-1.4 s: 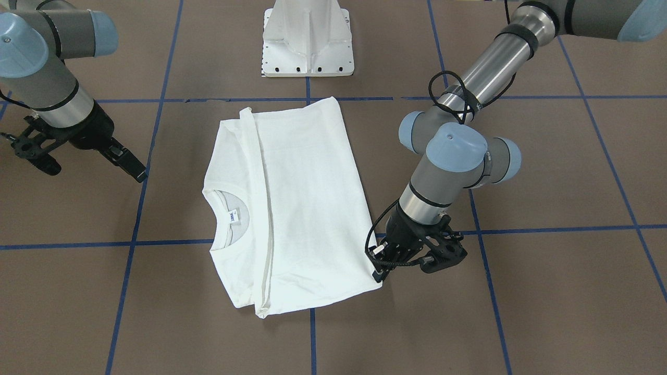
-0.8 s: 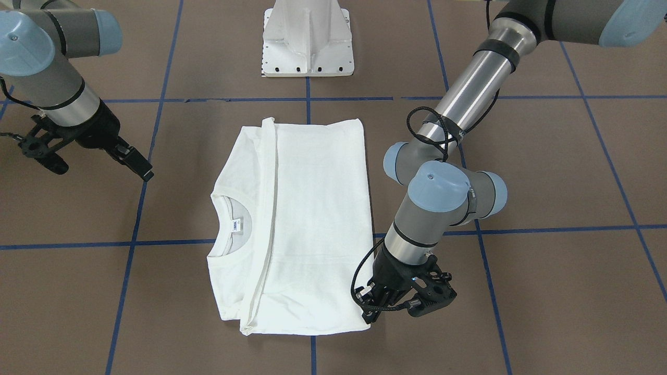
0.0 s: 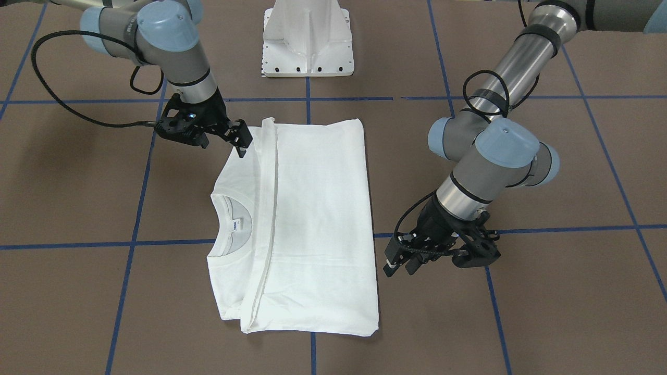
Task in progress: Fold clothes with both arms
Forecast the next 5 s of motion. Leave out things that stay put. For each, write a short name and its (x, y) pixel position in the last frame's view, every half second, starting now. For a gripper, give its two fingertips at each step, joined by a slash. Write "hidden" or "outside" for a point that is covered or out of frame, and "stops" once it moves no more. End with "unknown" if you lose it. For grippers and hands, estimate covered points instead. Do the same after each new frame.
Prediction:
robot's left gripper: (407, 273)/(387, 274) (434, 247)/(415, 247) (440, 242)/(419, 242) (440, 241)/(419, 241) (439, 240)/(417, 240) (436, 237)/(414, 236) (431, 230)/(408, 229) (428, 225)/(405, 224) stops
robot's right gripper: (242, 155)/(208, 146) (274, 131)/(238, 129) (285, 130)/(250, 130) (276, 130)/(243, 130) (275, 130)/(241, 131) (263, 135)/(230, 137) (230, 131)/(194, 134) (224, 143)/(186, 144) (231, 204)/(189, 205) (239, 260)/(195, 261) (245, 283)/(201, 285)

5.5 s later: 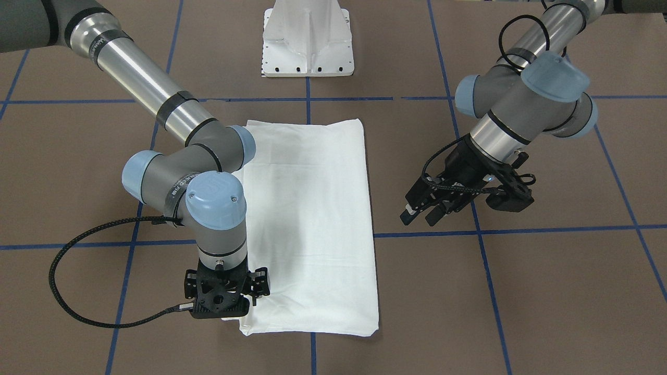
robot's right gripper: (252, 301)/(208, 303) (235, 315)/(190, 317) (191, 332)/(142, 335) (195, 308)/(149, 303) (216, 228)/(183, 213) (243, 158)/(221, 138) (260, 137)/(243, 117) (257, 139)/(241, 119) (254, 145)/(239, 126) stops

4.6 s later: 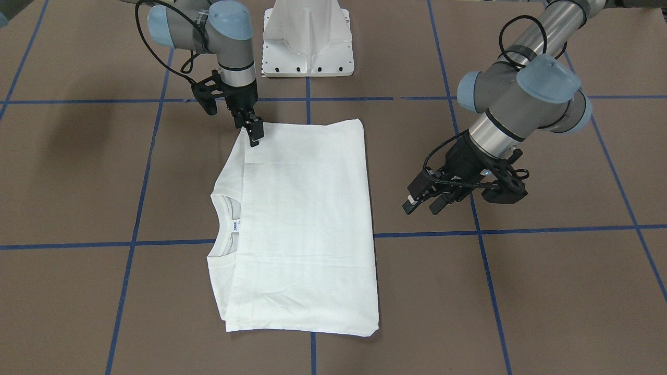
white T-shirt: (297, 228) (297, 228) (297, 228) (296, 227) (296, 226) (295, 225) (295, 225) (297, 220) (302, 206) (307, 185) (308, 185)
robot's left gripper: (431, 212)/(406, 212) (431, 212)/(406, 211) (431, 209)/(407, 208) (399, 188)/(376, 189) (358, 137)/(337, 140) (361, 124)/(341, 129) (358, 119)/(340, 123) (351, 121)/(346, 123) (348, 98)/(347, 98) (340, 73)/(340, 73) (342, 86)/(342, 86)
robot's right gripper: (254, 145)/(239, 127) (252, 143)/(243, 132) (248, 137)/(246, 135) (245, 133)/(244, 131) (244, 132)/(243, 130) (244, 132)/(243, 130) (244, 132)/(243, 130) (244, 132)/(243, 130) (249, 125)/(248, 123) (256, 103)/(255, 102) (241, 113)/(240, 112)

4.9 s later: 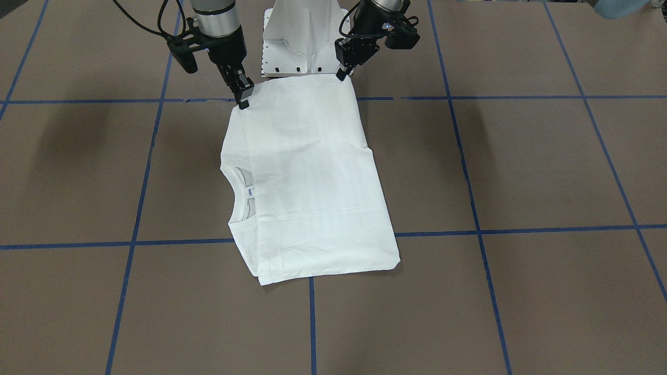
white T-shirt: (307, 182) (308, 200) (309, 218) (310, 231) stops
robot's left gripper: (341, 80)/(340, 80) (363, 132)/(363, 132) (382, 191)/(382, 191) (414, 253)/(403, 255) (439, 256)/(407, 262) (482, 242)/(446, 235) (567, 229)/(527, 211) (656, 212)/(612, 192) outside/(655, 179) outside outside
robot's right gripper: (245, 108)/(243, 106) (240, 157)/(239, 155) (256, 221)/(254, 219) (252, 272)/(244, 267) (205, 314)/(168, 299) (101, 301)/(55, 293) outside outside outside outside outside

